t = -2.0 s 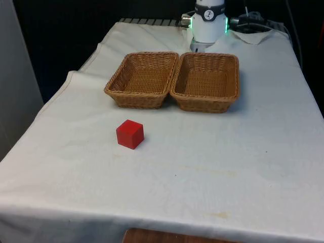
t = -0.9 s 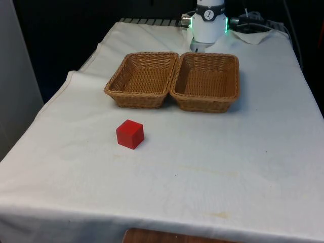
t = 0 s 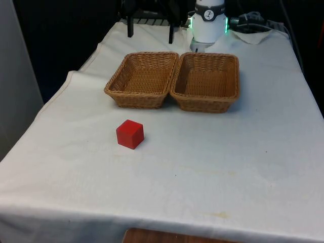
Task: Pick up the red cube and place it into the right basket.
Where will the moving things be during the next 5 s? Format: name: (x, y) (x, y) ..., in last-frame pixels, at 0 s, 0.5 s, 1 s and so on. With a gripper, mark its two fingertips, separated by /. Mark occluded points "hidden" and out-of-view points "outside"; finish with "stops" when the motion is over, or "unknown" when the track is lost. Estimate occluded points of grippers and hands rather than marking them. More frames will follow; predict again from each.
red cube: (130, 134) (130, 134) (130, 134) (130, 134) (130, 134) (130, 134) (130, 134) (132, 135) (135, 132) (133, 121) (132, 105)
black robot gripper: (130, 36)/(171, 43) (117, 57)/(157, 63) (111, 71)/(149, 75) (112, 87)/(148, 92) (112, 103)/(148, 108) (115, 115)/(150, 121) (118, 124)/(151, 130) (121, 132)/(149, 138) (124, 132)/(145, 138) (122, 121)/(144, 127) (121, 106)/(143, 111)

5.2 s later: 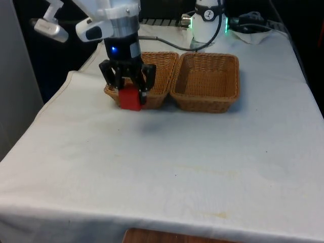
red cube: (131, 98) (137, 82) (143, 69) (150, 64) (152, 62) (150, 63) (148, 65) (147, 69) (147, 72) (147, 77) (149, 81)
black robot gripper: (120, 98)/(143, 103) (126, 83)/(149, 88) (132, 70)/(155, 75) (139, 66)/(161, 71) (142, 64)/(163, 69) (141, 64)/(161, 69) (139, 66)/(159, 71) (139, 70)/(157, 75) (138, 74)/(156, 78) (139, 78)/(157, 83) (138, 80)/(159, 86)

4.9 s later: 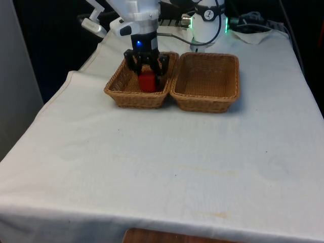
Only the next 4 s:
black robot gripper: (140, 82)/(157, 86) (137, 77)/(164, 83) (143, 71)/(171, 76) (148, 66)/(178, 69) (155, 63)/(186, 66) (163, 63)/(195, 67) (172, 62)/(204, 68) (178, 62)/(212, 68) (180, 64)/(214, 69)

